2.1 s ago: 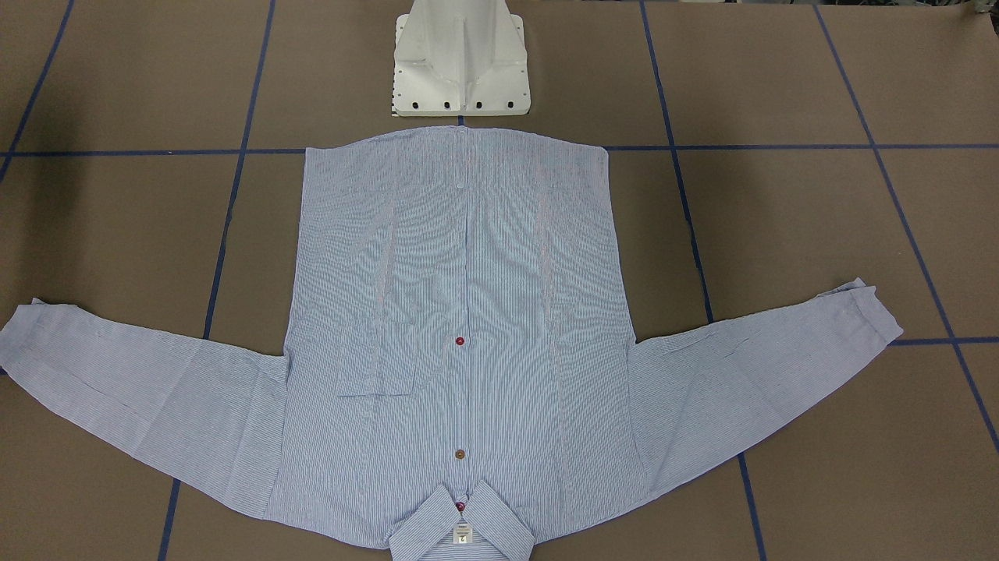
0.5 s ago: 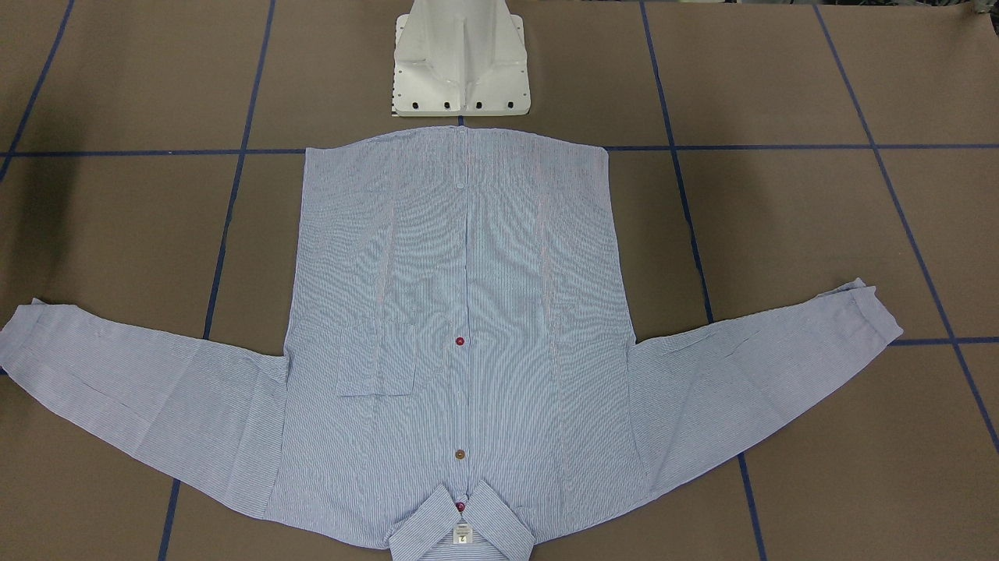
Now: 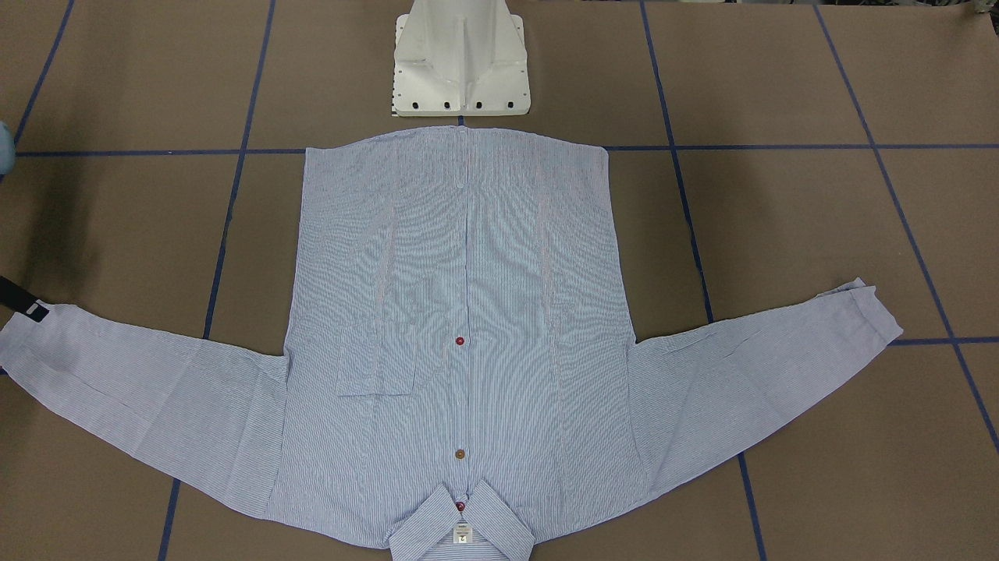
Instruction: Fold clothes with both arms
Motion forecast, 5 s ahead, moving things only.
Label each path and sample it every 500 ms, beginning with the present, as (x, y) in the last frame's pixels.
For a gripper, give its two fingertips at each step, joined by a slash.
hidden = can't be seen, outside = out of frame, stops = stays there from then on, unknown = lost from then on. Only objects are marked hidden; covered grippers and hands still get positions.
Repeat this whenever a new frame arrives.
light blue striped shirt: (454, 357) (454, 357) (454, 357) (453, 356) (449, 355) (448, 355) (449, 356) (459, 356) (484, 353) (494, 351) (498, 350)
robot's right gripper: (42, 317)/(5, 300) (49, 317)/(18, 300) (46, 315)/(19, 300) (42, 313)/(23, 302) (33, 307)/(33, 307) (18, 308)/(18, 308) (14, 313)/(14, 313) (51, 357)/(51, 356) (191, 372)/(191, 372) (380, 367)/(379, 367) (471, 376)/(471, 376)

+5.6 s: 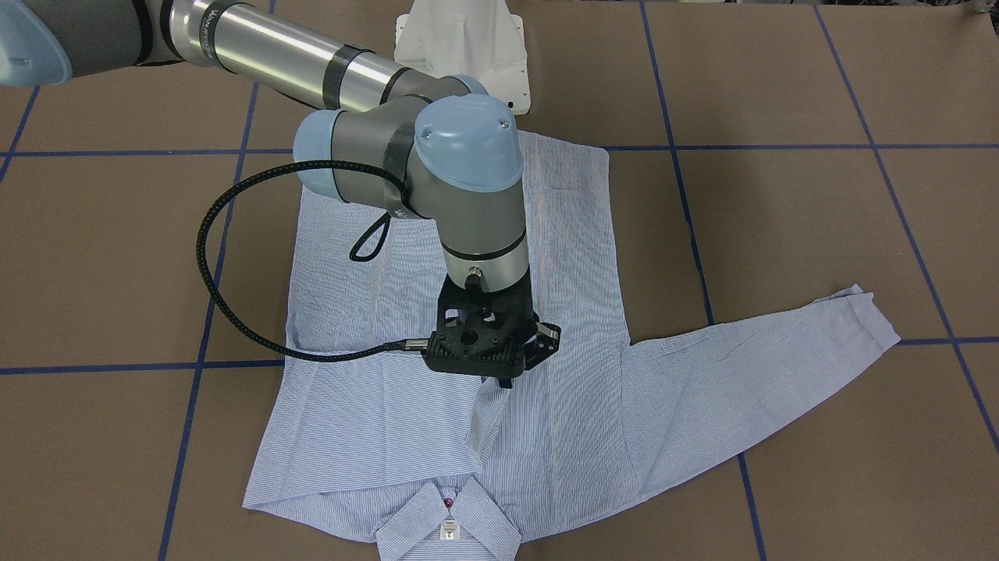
robot's left gripper: outside outside outside outside (981, 301)/(931, 294) (938, 292)/(898, 294) (931, 287)/(894, 290) (900, 279)/(868, 289) (889, 280)/(859, 292) (884, 290)/(855, 300) (876, 295)/(856, 302)
robot's right gripper: (507, 383)/(506, 383) (550, 384)/(511, 379) (588, 359)/(509, 344) (449, 343)/(381, 328) (348, 309)/(284, 302) (324, 294)/(261, 287) (305, 290)/(244, 281) (301, 287)/(241, 279) (300, 288)/(240, 280) (297, 290)/(237, 281) (293, 293)/(233, 284)

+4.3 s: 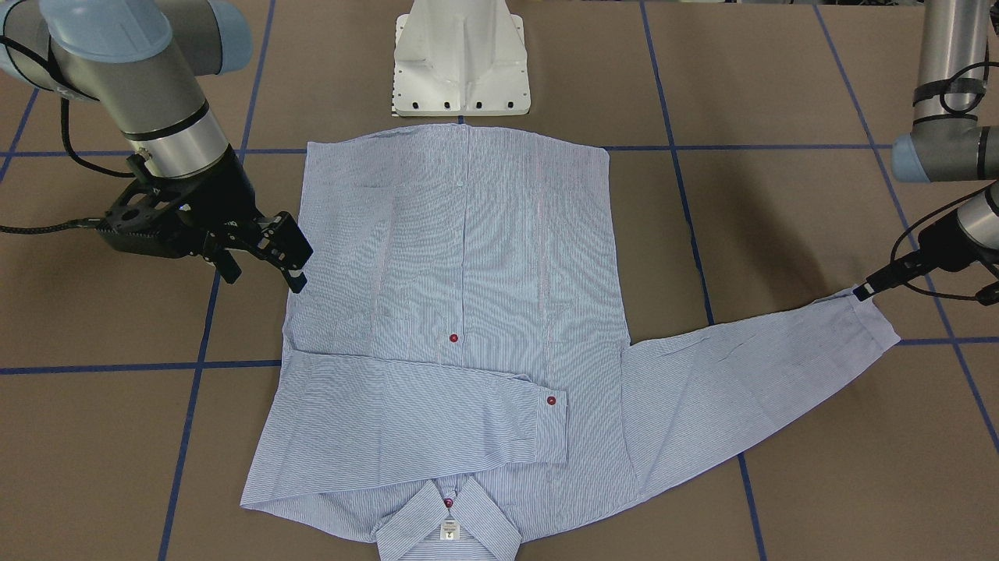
light blue striped shirt: (504, 349) (504, 349) (504, 349) (504, 349) (504, 349) (494, 349) (480, 348) (464, 345) (456, 344) stops
robot's left gripper: (887, 285)/(856, 296) (880, 293)/(855, 302) (875, 294)/(855, 302) (866, 297)/(857, 300) (848, 295)/(848, 295) (793, 327)/(792, 327) (681, 360)/(681, 360) (537, 345)/(536, 345) (399, 304)/(399, 304) (376, 297)/(376, 297) (382, 300)/(350, 297)
robot's right gripper: (299, 289)/(239, 280) (295, 291)/(235, 282) (294, 294)/(234, 284) (294, 294)/(233, 284) (293, 292)/(233, 283) (292, 292)/(232, 283) (277, 303)/(217, 291) (195, 330)/(136, 311) (89, 332)/(32, 310) (68, 329)/(11, 307) (77, 325)/(22, 304)

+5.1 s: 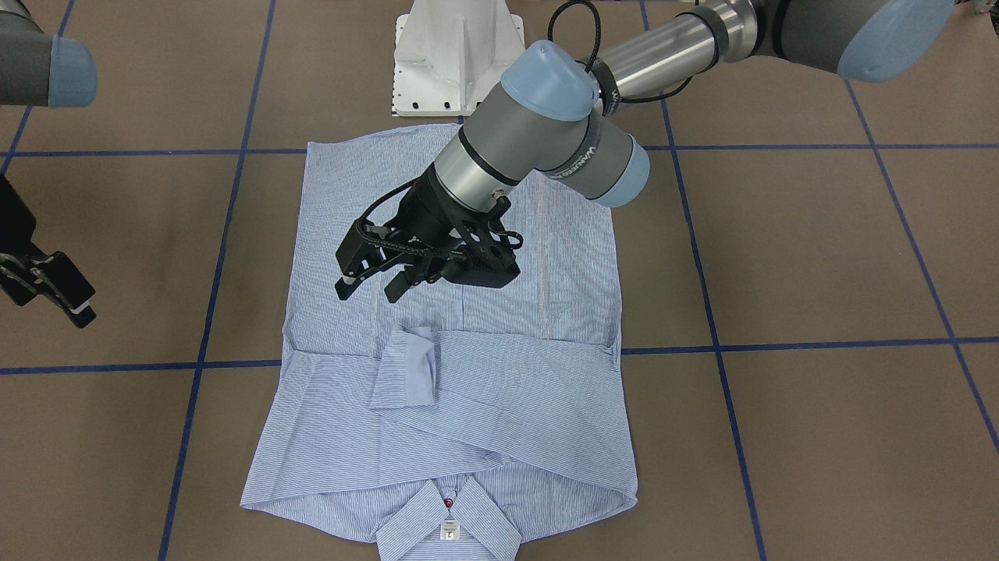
robot's left gripper: (384, 297)/(345, 294) (414, 274)/(355, 262) (509, 294)/(455, 278) (596, 318)/(543, 301) (603, 319)/(550, 301) (603, 317)/(550, 299) (602, 316)/(550, 298) (618, 305)/(568, 288) (623, 239)/(583, 230) (618, 181)/(588, 181) (611, 161)/(584, 163)
robot's right gripper: (87, 322)/(31, 301) (223, 277)/(176, 258) (330, 216)/(289, 201) (357, 157)/(323, 142) (335, 154)/(307, 138) (332, 156)/(305, 140) (328, 158)/(308, 145) (319, 153)/(318, 153) (324, 145)/(323, 145) stops

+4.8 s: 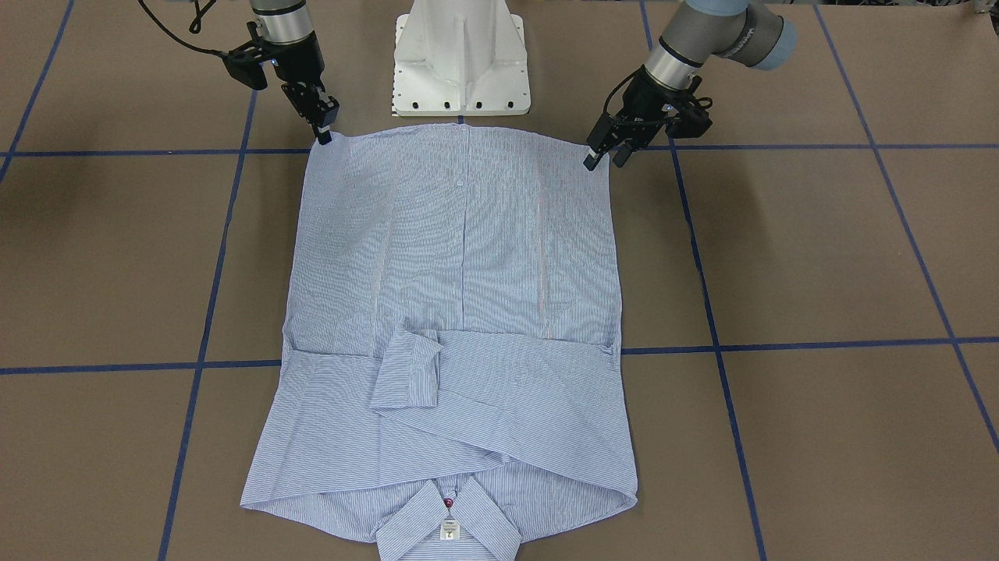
light blue striped shirt: (450, 341) (450, 341) (450, 341) (450, 341) (452, 336) (457, 323) (462, 311) (462, 285) (461, 258) (460, 231) (457, 219)
robot's left gripper: (615, 167)/(588, 169) (613, 155)/(587, 158) (611, 152)/(587, 156) (605, 153)/(590, 156) (598, 155)/(598, 155) (608, 128)/(608, 128) (603, 96)/(602, 96) (589, 68)/(588, 68) (581, 34)/(580, 34) (577, 15)/(576, 15) (581, 2)/(580, 2)
robot's right gripper: (326, 145)/(325, 144) (327, 145)/(326, 144) (327, 145)/(327, 145) (327, 145)/(327, 144) (327, 145)/(326, 144) (327, 140)/(327, 139) (317, 118)/(317, 118) (299, 97)/(298, 97) (292, 74)/(291, 74) (290, 49)/(289, 48) (283, 24)/(283, 24)

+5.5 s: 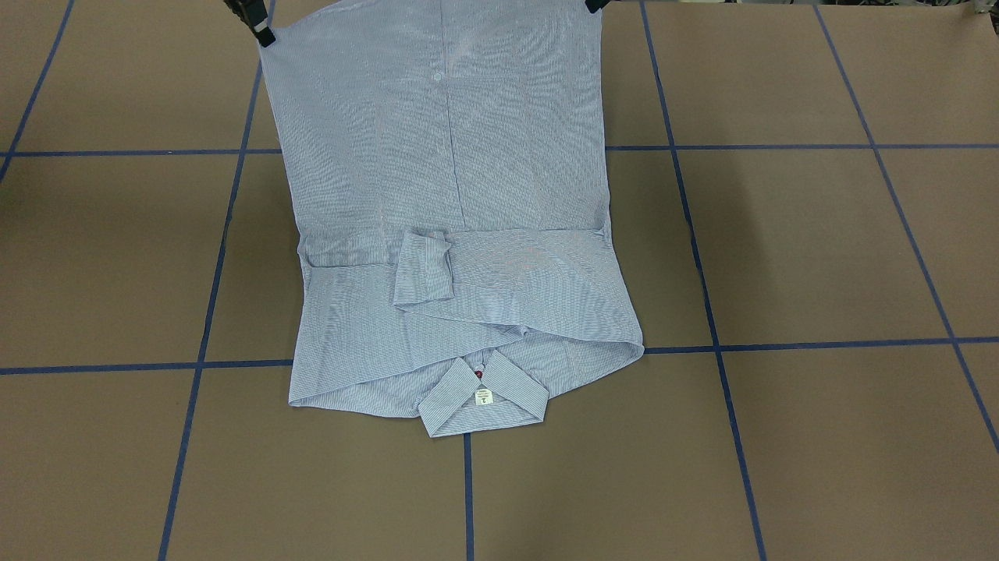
light blue striped shirt: (454, 209) (456, 231) (458, 253) (460, 275) (461, 288) (462, 301) (463, 308) stops
robot's left gripper: (590, 12)/(589, 12) (603, 30)/(603, 30) (610, 48)/(610, 48) (611, 120)/(611, 120) (619, 177)/(619, 177) (628, 227)/(628, 227) (635, 265)/(635, 265) (637, 307)/(637, 307) (654, 351)/(649, 353) (680, 359)/(658, 370) (676, 352)/(653, 361)
robot's right gripper: (270, 48)/(270, 47) (266, 87)/(266, 86) (267, 120)/(267, 120) (291, 186)/(290, 185) (278, 228)/(278, 227) (272, 262)/(272, 261) (273, 300)/(273, 299) (283, 341)/(283, 340) (297, 398)/(292, 391) (297, 433)/(271, 394) (311, 394)/(281, 357)

